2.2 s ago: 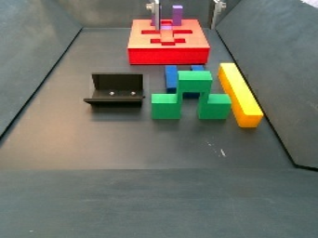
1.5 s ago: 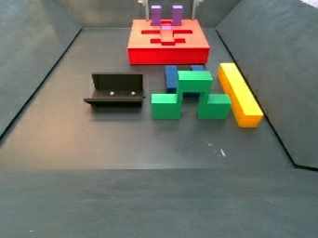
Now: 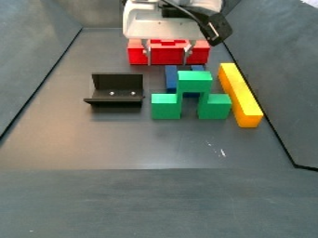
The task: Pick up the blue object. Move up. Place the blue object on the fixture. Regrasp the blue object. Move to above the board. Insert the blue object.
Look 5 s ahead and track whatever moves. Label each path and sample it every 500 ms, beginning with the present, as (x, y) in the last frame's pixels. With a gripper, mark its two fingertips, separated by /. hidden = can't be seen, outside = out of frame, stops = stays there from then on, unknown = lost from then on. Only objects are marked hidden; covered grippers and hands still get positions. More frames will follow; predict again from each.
blue U-shaped block: (186, 82) (186, 82) (186, 82) (186, 82) (184, 82) (183, 83) (183, 83) (185, 82) (188, 68) (189, 65) (189, 57)
gripper: (149, 62)/(180, 63) (150, 67)/(181, 68) (151, 71)/(181, 73) (151, 72)/(181, 73) (151, 72)/(181, 74) (159, 73)/(172, 74) (159, 73)/(173, 74) (162, 72)/(175, 73) (162, 58)/(177, 59) (165, 58)/(179, 59) (164, 51)/(179, 52)

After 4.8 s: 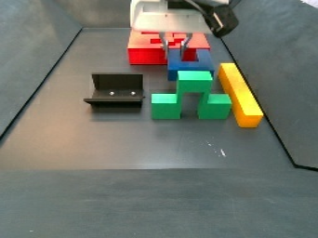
blue U-shaped block: (190, 65) (186, 46) (167, 32) (153, 22) (139, 16) (127, 20) (116, 25) (110, 34) (108, 47) (106, 62) (108, 71)
gripper: (165, 57)/(179, 57) (159, 37)/(174, 38) (141, 23)/(157, 24) (127, 12)/(144, 14) (116, 1)/(133, 2) (103, 5)/(120, 7) (89, 7)/(107, 9) (82, 16)/(101, 17) (79, 29)/(97, 30) (77, 41)/(95, 42) (80, 55)/(98, 56)

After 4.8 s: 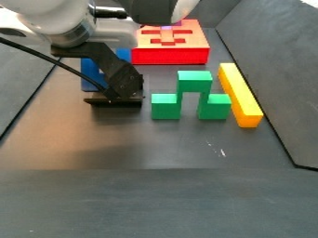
blue U-shaped block: (107, 70) (110, 73) (113, 76) stops
gripper: (79, 49)/(97, 50) (84, 61)/(101, 62) (89, 62)/(105, 63) (73, 57)/(110, 59) (49, 41)/(91, 39) (32, 31)/(76, 29) (36, 27)/(79, 26) (48, 22)/(88, 22) (56, 19)/(93, 20) (62, 33)/(97, 33) (75, 47)/(109, 46)

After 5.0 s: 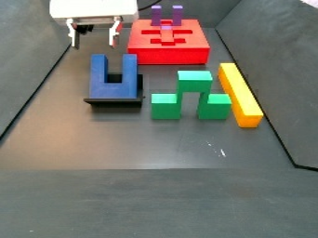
blue U-shaped block: (114, 77) (114, 77) (114, 77) (114, 77) (114, 77) (114, 77) (114, 77) (113, 75) (113, 74) (110, 60) (106, 45)
gripper: (75, 47)/(109, 46) (75, 49)/(110, 49) (75, 53)/(111, 53) (78, 59)/(114, 59) (78, 65)/(114, 65) (76, 68)/(112, 66) (79, 70)/(115, 68) (89, 69)/(105, 68) stops

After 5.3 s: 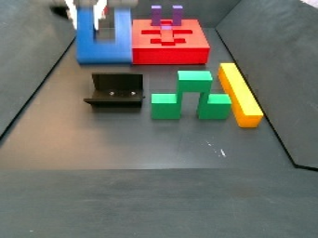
blue U-shaped block: (104, 37) hidden hidden hidden hidden hidden hidden hidden (160, 5) (160, 17) (160, 17)
gripper: (76, 29)/(95, 29) outside outside outside outside outside outside outside outside (138, 8)/(152, 9) (138, 8)/(151, 9)

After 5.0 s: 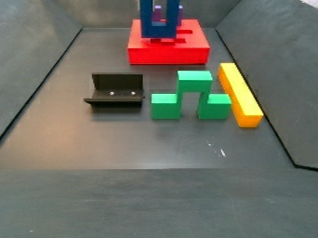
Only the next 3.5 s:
blue U-shaped block: (160, 17) (164, 19) (167, 21) (166, 20) (167, 21) (168, 24) (169, 27) (168, 39)
gripper: (138, 8)/(151, 9) (143, 11)/(157, 11) (146, 11)/(159, 12) (144, 11)/(158, 12) (145, 12)/(159, 13) (148, 16)/(161, 16) (148, 21)/(161, 21) (148, 32)/(160, 32)

